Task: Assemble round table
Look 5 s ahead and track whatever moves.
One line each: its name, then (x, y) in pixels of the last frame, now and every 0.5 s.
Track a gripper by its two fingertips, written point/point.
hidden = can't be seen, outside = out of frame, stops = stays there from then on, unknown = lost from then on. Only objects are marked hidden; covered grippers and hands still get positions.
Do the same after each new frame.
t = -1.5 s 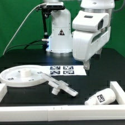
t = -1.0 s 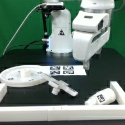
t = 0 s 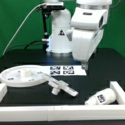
white cylindrical table leg: (101, 97) (101, 97) (101, 97) (101, 97) (101, 97) (101, 97) (101, 98) (101, 99) (101, 100) (101, 94) (100, 86)
gripper: (86, 69)/(91, 60) (90, 73)/(93, 63) (89, 73)/(100, 65) (88, 73)/(105, 66) (91, 77)/(102, 68) (100, 80)/(99, 71) (105, 89)/(92, 82) (103, 98)/(91, 91) (101, 105)/(89, 97) (97, 104)/(90, 100) (93, 94)/(90, 90)

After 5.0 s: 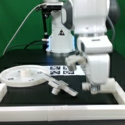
white cylindrical table leg: (100, 86) (101, 77) (102, 67) (102, 64) (102, 62) (99, 64) (97, 69) (107, 72) stops
gripper: (93, 94)/(90, 90) (87, 78)/(89, 75) (92, 69)/(99, 67) (93, 69)/(102, 67) (95, 63)/(104, 62) (94, 66)/(102, 65) (92, 69)/(100, 68) (102, 72)/(110, 72) (100, 73)/(110, 72) (96, 71)/(112, 70) (92, 63)/(109, 62)

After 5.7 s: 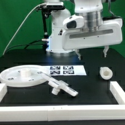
gripper: (83, 59)/(102, 57) (79, 59)/(97, 56) (74, 61)/(90, 56) (63, 65)/(80, 60) (63, 66)/(80, 61) (44, 75)/(64, 72) (50, 75)/(71, 73) (66, 77)/(87, 77) (65, 74)/(85, 76) (62, 74)/(81, 76) (51, 75)/(71, 78)

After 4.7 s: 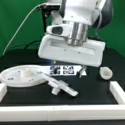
white cross-shaped table base: (59, 85) (59, 85) (60, 85) (60, 85) (60, 84) (68, 74) (76, 65) (79, 62) (78, 65) (75, 70) (75, 71)
gripper: (55, 74)/(75, 77) (51, 75)/(71, 78) (54, 83)/(72, 86) (51, 84)/(69, 87) (53, 85)/(67, 87) (56, 81)/(69, 83) (73, 63)/(86, 64) (73, 63)/(85, 64) (73, 64)/(84, 65) (69, 72)/(80, 74) (67, 72)/(82, 74)

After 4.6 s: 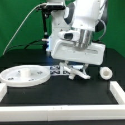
gripper: (69, 72)/(80, 73) (66, 71)/(82, 73) (61, 55)/(78, 55) (54, 54)/(71, 54) (31, 53)/(48, 51) (24, 54)/(42, 53) (17, 55)/(34, 53) (19, 56)/(35, 54) (11, 56)/(29, 53) (5, 57)/(23, 54) (6, 68)/(24, 67)

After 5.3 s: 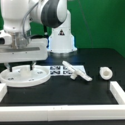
white round tabletop: (25, 76) (25, 76) (24, 76) (24, 76) (25, 77) (29, 80) (32, 82) (35, 85) (45, 90) (54, 93) (62, 94)
gripper: (11, 71)/(28, 70) (12, 70)/(29, 69) (13, 71)/(30, 71) (15, 73)/(32, 72) (18, 73)/(28, 73) (21, 75)/(32, 75) (28, 79)/(40, 79) (28, 80)/(40, 80) (38, 86)/(51, 87) (45, 87)/(57, 88) (50, 90)/(63, 91)

